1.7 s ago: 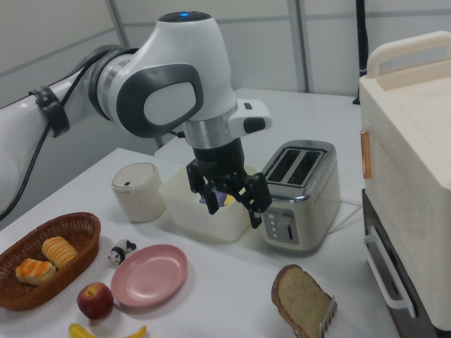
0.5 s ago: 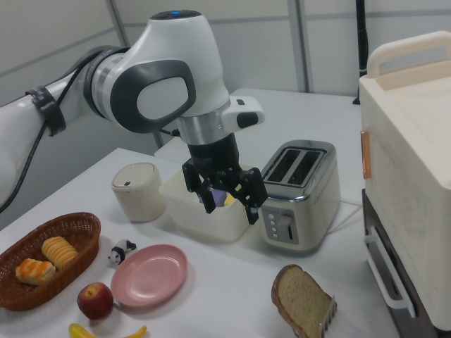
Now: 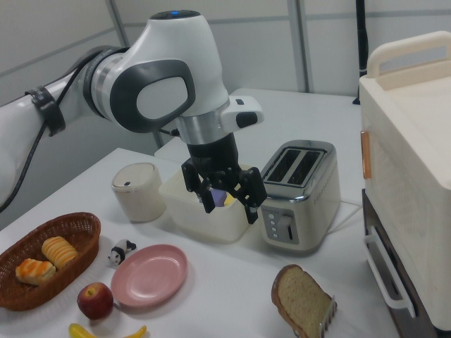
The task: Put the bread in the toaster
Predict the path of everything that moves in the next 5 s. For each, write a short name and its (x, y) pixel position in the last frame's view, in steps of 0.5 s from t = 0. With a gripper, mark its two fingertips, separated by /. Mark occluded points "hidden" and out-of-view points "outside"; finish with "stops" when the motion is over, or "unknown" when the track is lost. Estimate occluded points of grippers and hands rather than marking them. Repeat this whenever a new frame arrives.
slice of bread: (303, 303) (303, 303) (303, 303) (303, 303) (303, 303) (303, 303) (303, 303) (303, 303) (303, 303) (303, 292) (303, 278)
gripper: (253, 220)/(214, 211) (252, 220)/(213, 211) (257, 231)/(218, 222) (272, 268)/(233, 256) (286, 277)/(248, 265) (289, 276)/(251, 265) (291, 280)/(252, 268) (291, 283)/(253, 272) (295, 290)/(259, 280) (282, 291)/(274, 289) (287, 284)/(282, 283)

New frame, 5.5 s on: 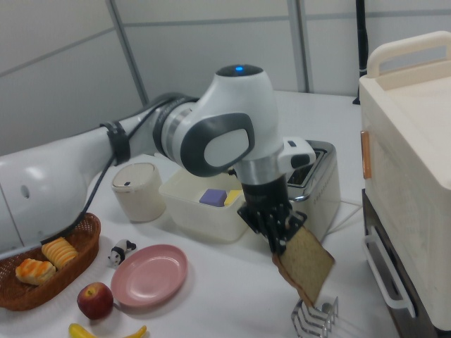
slice of bread: (302, 264) (302, 215) (301, 166) (300, 130) (296, 144) (294, 153) (294, 157) (297, 162) (303, 167) (307, 172) (307, 172)
gripper: (283, 254)/(279, 253) (279, 206)/(275, 204) (281, 160)/(277, 157) (269, 127)/(267, 126) (269, 143)/(267, 142) (267, 154)/(265, 153) (268, 159)/(266, 158) (287, 169)/(280, 166) (292, 169)/(277, 162) (282, 174)/(257, 165) (263, 200)/(231, 192)

